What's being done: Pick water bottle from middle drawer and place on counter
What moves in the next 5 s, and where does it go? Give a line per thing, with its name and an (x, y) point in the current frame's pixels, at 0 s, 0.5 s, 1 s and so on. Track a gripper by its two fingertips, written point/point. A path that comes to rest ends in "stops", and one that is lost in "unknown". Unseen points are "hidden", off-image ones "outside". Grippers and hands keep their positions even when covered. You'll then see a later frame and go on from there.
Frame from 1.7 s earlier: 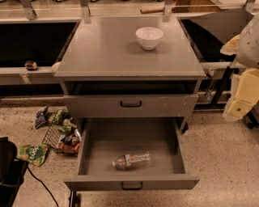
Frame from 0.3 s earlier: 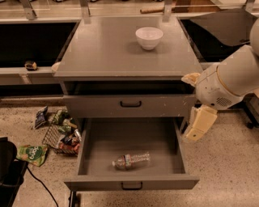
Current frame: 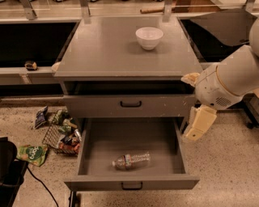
clear plastic water bottle: (132, 161) (132, 161) (132, 161) (132, 161) (132, 161) (132, 161) (132, 161) (132, 161) (129, 159) (127, 157) (126, 153)
robot gripper with yellow fingers: (181, 79)/(184, 140) (174, 94)/(178, 152) (164, 109)/(171, 163) (155, 119)/(163, 169) (148, 125)/(157, 171) (143, 129)/(152, 172) (138, 133)/(147, 173) (133, 141)/(139, 164) (130, 146)/(134, 162) (126, 145)/(133, 165) (124, 140)/(136, 171)

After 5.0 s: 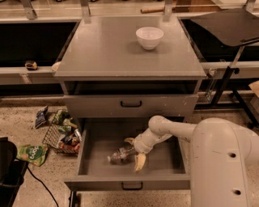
clear plastic water bottle: (126, 153) (126, 158) (130, 157) (137, 154) (142, 152) (144, 150) (147, 134) (152, 116) (155, 106) (156, 93) (158, 70)
robot gripper with yellow fingers: (124, 140)/(136, 171) (124, 148)/(131, 168) (128, 149)/(133, 164) (138, 146)/(142, 161) (143, 144)/(147, 161) (144, 142)/(149, 158) (148, 126)/(152, 143) (152, 106)/(157, 125) (154, 95)/(159, 115) (155, 81)/(160, 102) (156, 58)/(162, 81)

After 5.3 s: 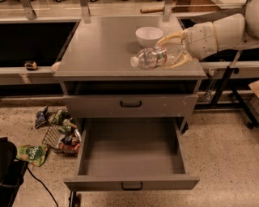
clear plastic water bottle: (159, 56) (152, 54) (141, 44) (135, 38) (134, 38) (127, 39) (121, 40) (119, 42) (119, 45) (120, 49) (119, 51)
robot gripper with yellow fingers: (156, 44)/(163, 68) (150, 42)/(157, 65) (136, 32)/(144, 55) (135, 27)/(137, 49) (134, 27)/(136, 49) (129, 29)/(127, 48) (124, 32)/(119, 48) (122, 35)/(116, 49) (123, 39)/(116, 51) (122, 42)/(116, 54) (121, 44)/(115, 55)

